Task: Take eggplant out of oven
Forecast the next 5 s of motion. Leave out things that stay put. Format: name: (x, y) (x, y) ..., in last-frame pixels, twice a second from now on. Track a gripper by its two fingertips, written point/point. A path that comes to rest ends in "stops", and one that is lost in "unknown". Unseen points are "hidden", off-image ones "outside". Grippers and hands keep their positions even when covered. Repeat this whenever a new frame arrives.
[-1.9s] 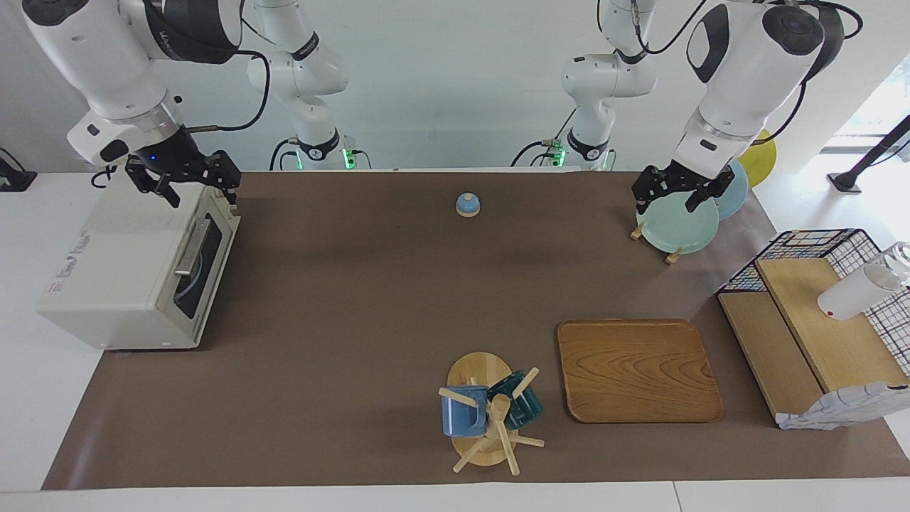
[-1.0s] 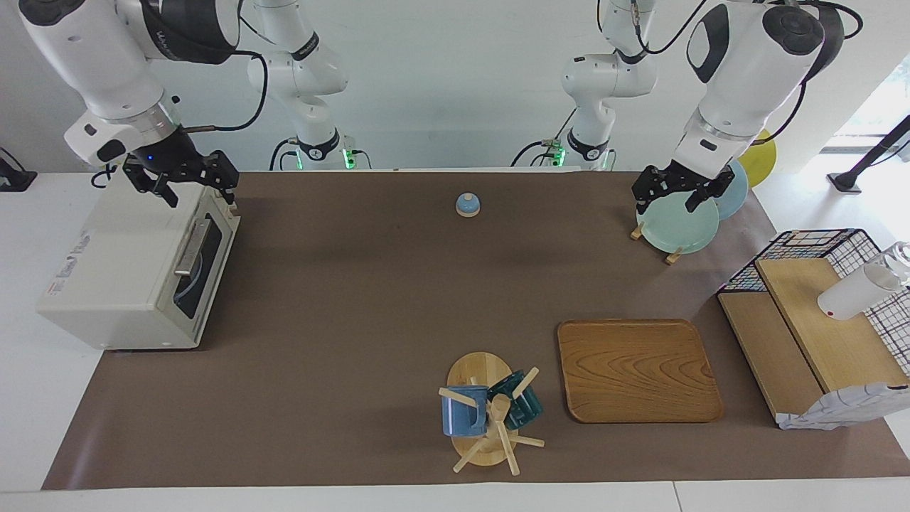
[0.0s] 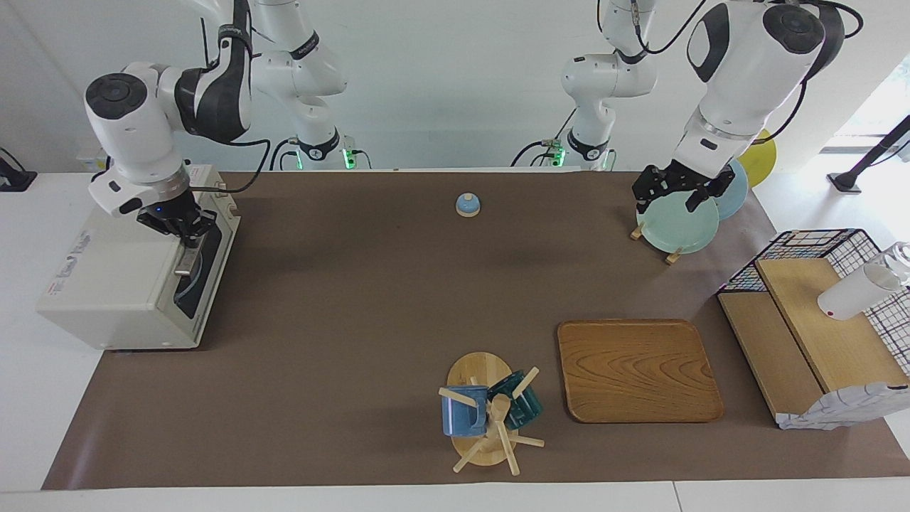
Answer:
toaster oven door: (203, 267) (204, 268) (224, 275) (239, 281) (246, 287) stops
light blue plate: (189, 274) (189, 274) (189, 274) (191, 274) (196, 274) (198, 274) (200, 276) (200, 276) (199, 276) (203, 274) (242, 277)
dark purple eggplant: hidden hidden hidden (198, 264) (206, 266) (209, 266) (211, 267) (212, 267) (211, 267) (193, 272) (225, 278)
robot's right gripper: (189, 243)/(189, 243) (193, 246)/(194, 246) (245, 259)/(246, 259) (277, 282)/(277, 282) (287, 293)/(288, 293) (298, 296)/(302, 296) (264, 267)/(277, 268) (230, 259)/(245, 261) (231, 265)/(246, 267) (237, 267)/(238, 267) (304, 265)/(306, 265)

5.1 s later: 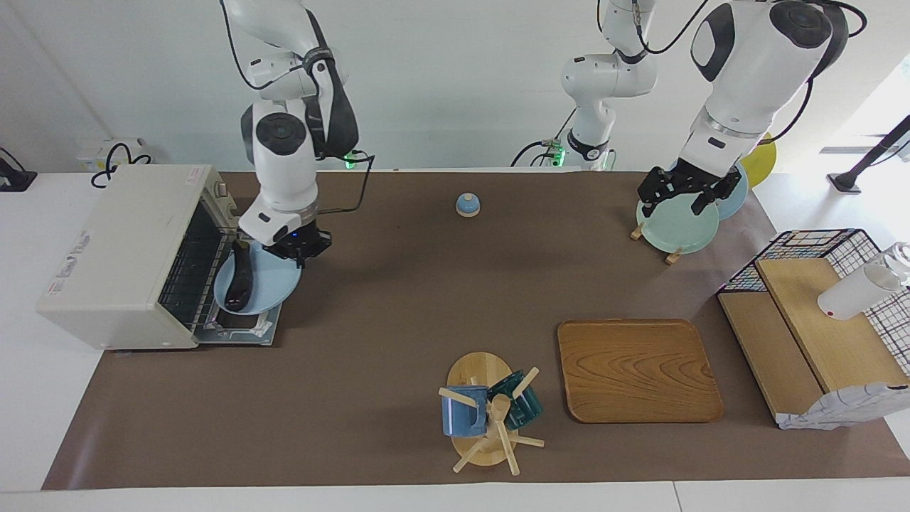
toaster oven door: (247, 287) (247, 287) (247, 287) (247, 287) (247, 287) (247, 287) (247, 287) (246, 286) (232, 279) (211, 270) (204, 267)
light blue plate: (257, 279) (395, 270) (455, 271) (459, 277) stops
dark purple eggplant: (240, 279) (378, 268) (438, 268) (450, 274) (459, 277) (461, 277) (460, 277) (459, 279) (462, 281) (463, 283) (515, 299)
robot's left gripper: (650, 214)/(695, 210) (656, 214)/(701, 210) (657, 216)/(703, 212) (658, 217)/(704, 213) (639, 222)/(686, 220) (531, 257)/(575, 256) (460, 280)/(500, 279) (442, 287)/(479, 286) (439, 286)/(474, 283) (451, 289)/(464, 287) (490, 297)/(505, 295)
robot's right gripper: (336, 264)/(337, 264) (448, 262)/(449, 262) (495, 269)/(496, 269) (478, 274)/(498, 276) (404, 278)/(415, 279) (334, 289)/(335, 289) (288, 296)/(289, 296) (286, 294)/(288, 294) (264, 275)/(267, 275) (193, 249)/(196, 249) (200, 213)/(209, 213)

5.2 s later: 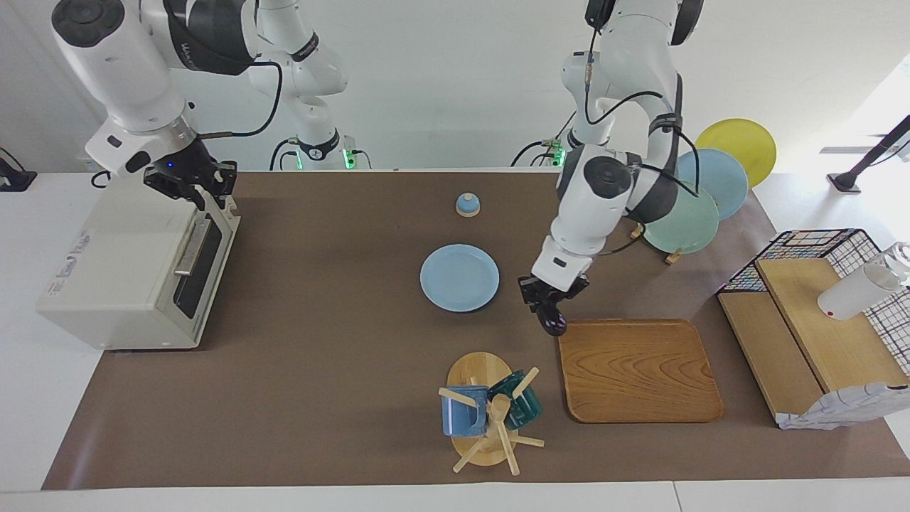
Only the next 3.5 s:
dark purple eggplant: (546, 309) (637, 347) (641, 359) (643, 375) stops
robot's left gripper: (535, 312)/(551, 310) (626, 351)/(642, 350) (640, 378)/(655, 377) (627, 376)/(659, 374) (643, 348)/(687, 345) (669, 241)/(718, 236) (656, 194)/(704, 189) (647, 200)/(694, 195)
robot's right gripper: (203, 207)/(220, 205) (180, 206)/(232, 202) (187, 197)/(240, 193) (179, 196)/(231, 194) (176, 196)/(229, 194) (186, 198)/(237, 194) stops

